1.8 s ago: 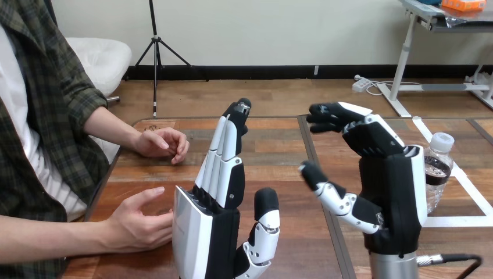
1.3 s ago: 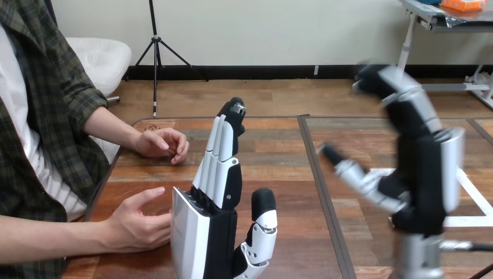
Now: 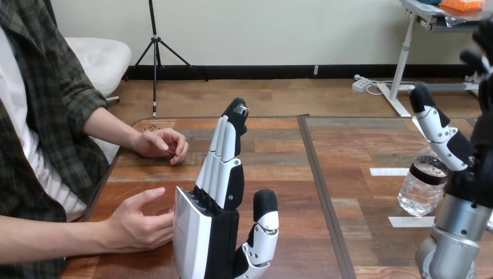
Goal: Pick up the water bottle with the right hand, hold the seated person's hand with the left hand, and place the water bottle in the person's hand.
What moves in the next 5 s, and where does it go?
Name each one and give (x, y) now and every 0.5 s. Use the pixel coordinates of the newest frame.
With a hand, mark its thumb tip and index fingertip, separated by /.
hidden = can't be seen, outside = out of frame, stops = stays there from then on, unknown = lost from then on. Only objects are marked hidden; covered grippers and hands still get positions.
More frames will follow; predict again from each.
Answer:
left robot hand: (264, 193)/(240, 101) (267, 193)/(242, 101) (267, 193)/(242, 101) (267, 193)/(243, 101) (266, 193)/(245, 102) (264, 194)/(239, 102) (261, 194)/(237, 103) (263, 195)/(241, 105) (265, 198)/(247, 111) stops
right robot hand: (417, 87)/(479, 31) (419, 98)/(482, 45) (416, 106)/(475, 60) (413, 114)/(468, 76) (409, 127)/(459, 97) (404, 139)/(453, 113) (397, 144)/(450, 118) (390, 147)/(443, 118) (388, 152)/(440, 121) (384, 155)/(435, 123) (381, 158)/(430, 126)

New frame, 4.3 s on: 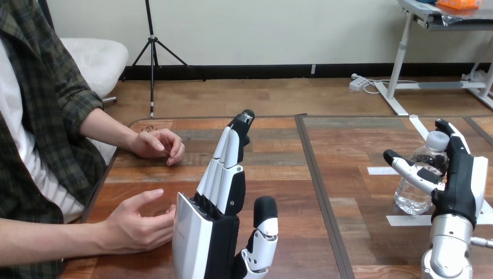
clear water bottle with white cap: (424, 175) (419, 173) (417, 173) (414, 172) (408, 170) (404, 170) (399, 170) stops
right robot hand: (386, 153)/(438, 123) (382, 156)/(431, 124) (380, 160)/(428, 128) (377, 163)/(427, 133) (371, 171)/(424, 143) (371, 180)/(421, 152) (371, 184)/(419, 154) (373, 184)/(416, 154) (375, 183)/(409, 155) (375, 182)/(403, 155) (375, 181)/(402, 155)

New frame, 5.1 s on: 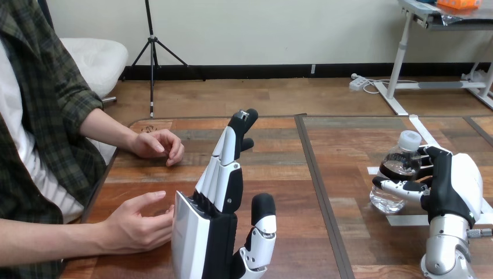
clear water bottle with white cap: (398, 173) (396, 174) (395, 172) (394, 172) (393, 171) (390, 168) (383, 154) (373, 138) (361, 131) (348, 130) (338, 131)
left robot hand: (263, 197)/(252, 113) (263, 197)/(250, 112) (260, 196)/(248, 112) (260, 196)/(249, 112) (263, 196)/(254, 114) (264, 197)/(259, 116) (266, 196)/(262, 117) (270, 195)/(268, 120) (256, 196)/(248, 122) (231, 198)/(210, 124) (199, 213)/(174, 138)
right robot hand: (374, 180)/(401, 155) (374, 180)/(401, 155) (373, 179)/(400, 154) (372, 178)/(399, 154) (370, 177)/(398, 153) (367, 173)/(396, 149) (359, 161)/(388, 135) (348, 148)/(377, 119) (336, 143)/(365, 111) (323, 144)/(352, 107) (313, 145)/(343, 107)

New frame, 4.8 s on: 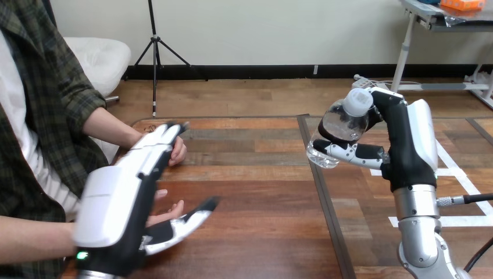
clear water bottle with white cap: (340, 129) (335, 132) (330, 135) (330, 135) (329, 134) (328, 135) (328, 136) stops
left robot hand: (216, 200)/(187, 125) (173, 234)/(153, 157) (129, 269)/(119, 190) (127, 275)/(119, 203) (127, 275)/(121, 206) (129, 271)/(122, 201) (130, 265)/(123, 198) (130, 260)/(122, 198) (129, 257)/(120, 199) (130, 260)/(125, 206) (132, 260)/(130, 211)
right robot hand: (315, 144)/(344, 106) (311, 147)/(340, 109) (307, 150)/(336, 113) (306, 150)/(336, 112) (305, 150)/(335, 112) (304, 151)/(334, 113) (305, 152)/(334, 113) stops
human hand (nearer the camera) on the left: (166, 192)/(183, 201) (167, 192)/(183, 201) (168, 191)/(183, 200) (170, 192)/(185, 200) (173, 193)/(186, 200) (176, 193)/(189, 201) (181, 193)/(194, 201) (188, 191)/(200, 199) (194, 189)/(206, 197) stops

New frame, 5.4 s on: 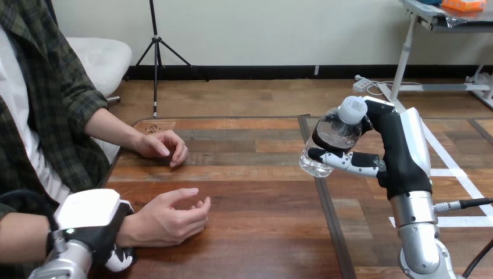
left robot hand: (134, 258)/(132, 211) (139, 254)/(137, 210) (147, 253)/(143, 209) (160, 250)/(151, 205) (165, 245)/(153, 202) (167, 240)/(153, 199) (169, 235)/(153, 197) (173, 234)/(157, 196) (180, 233)/(163, 194) (190, 231)/(173, 191) (204, 227)/(187, 186)
human hand (nearer the camera) on the left: (198, 190)/(209, 197) (200, 189)/(210, 195) (203, 189)/(213, 195) (205, 185)/(218, 190) (205, 180)/(219, 183) (205, 176)/(218, 179) (204, 172)/(218, 175) (207, 171)/(221, 174) (213, 171)/(227, 174) (222, 170)/(237, 172) (236, 165)/(252, 167)

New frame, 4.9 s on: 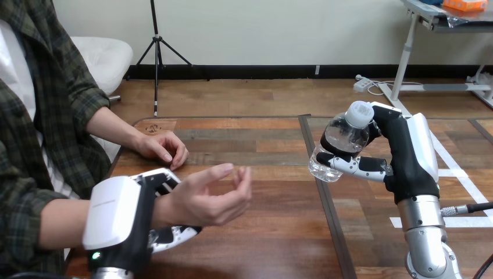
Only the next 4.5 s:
clear water bottle with white cap: (341, 143) (340, 142) (338, 139) (333, 133) (325, 130) (315, 129) (305, 128) (302, 133) (304, 142) (306, 151)
left robot hand: (200, 228)/(183, 187) (218, 224)/(200, 182) (232, 224)/(214, 181) (244, 225)/(227, 181) (251, 226)/(234, 182) (253, 226)/(236, 182) stops
right robot hand: (317, 157)/(346, 119) (317, 157)/(345, 119) (314, 154)/(342, 115) (309, 149)/(338, 109) (301, 148)/(328, 104) (291, 148)/(316, 101) (282, 149)/(304, 98) (279, 154)/(299, 102) (280, 164)/(300, 112) (282, 173)/(300, 121)
human hand (nearer the camera) on the left: (233, 166)/(248, 168) (251, 161)/(268, 163) (269, 164)/(286, 165) (286, 169)/(304, 172) (293, 171)/(317, 179) (293, 169)/(329, 186) (293, 167)/(340, 193) (289, 164)/(345, 197) (283, 160)/(346, 198) (277, 156)/(346, 200)

